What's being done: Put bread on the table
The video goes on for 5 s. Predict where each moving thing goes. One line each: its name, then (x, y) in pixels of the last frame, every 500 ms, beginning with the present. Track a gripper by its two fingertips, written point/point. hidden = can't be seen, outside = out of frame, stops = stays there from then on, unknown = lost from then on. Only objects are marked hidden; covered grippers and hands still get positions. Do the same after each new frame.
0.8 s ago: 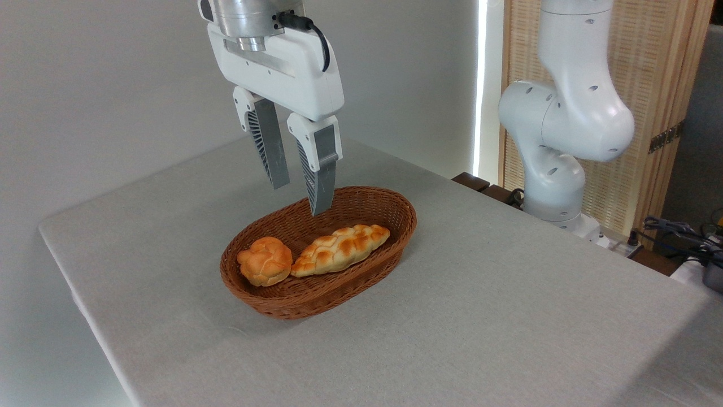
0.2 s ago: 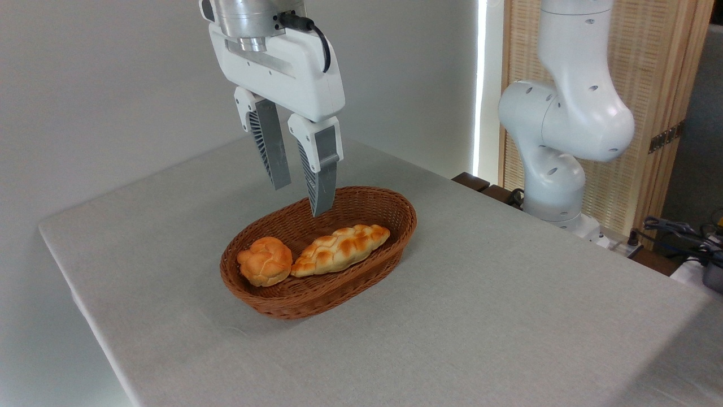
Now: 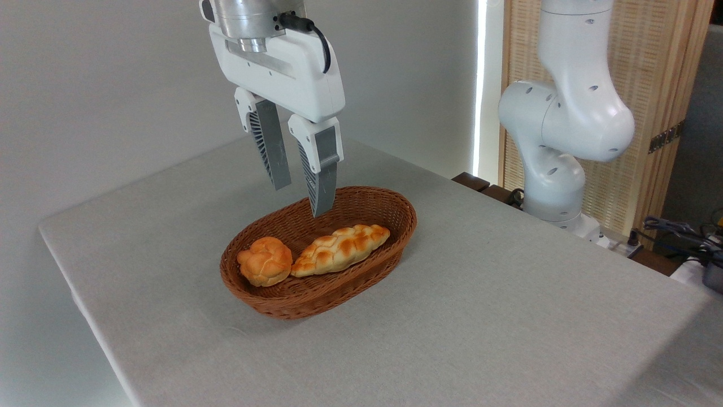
round knotted bread roll: (265, 261) (265, 261) (265, 261) (265, 261) (265, 261) (266, 262) (267, 264) (268, 265) (268, 265) (288, 270) (312, 277)
robot gripper: (282, 187)/(322, 213) (284, 195)/(321, 222) (273, 221)/(299, 250) (266, 236)/(290, 263) (262, 245)/(286, 272) (263, 250)/(282, 274) (266, 255)/(280, 274) (269, 260)/(278, 271) (269, 260)/(278, 270) (290, 263)/(300, 275) (313, 267)/(324, 280)

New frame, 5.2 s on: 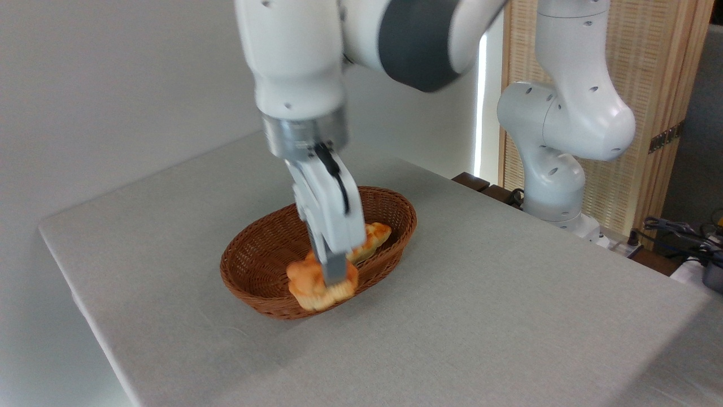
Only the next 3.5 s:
round knotted bread roll: (323, 280) (332, 323) (341, 365) stops
robot gripper: (324, 269)/(336, 283) (336, 318)/(351, 339) (347, 366)/(366, 395) (310, 293)/(337, 324) (273, 219)/(309, 253) (270, 206)/(306, 237) (268, 202)/(304, 234) (271, 202)/(311, 232)

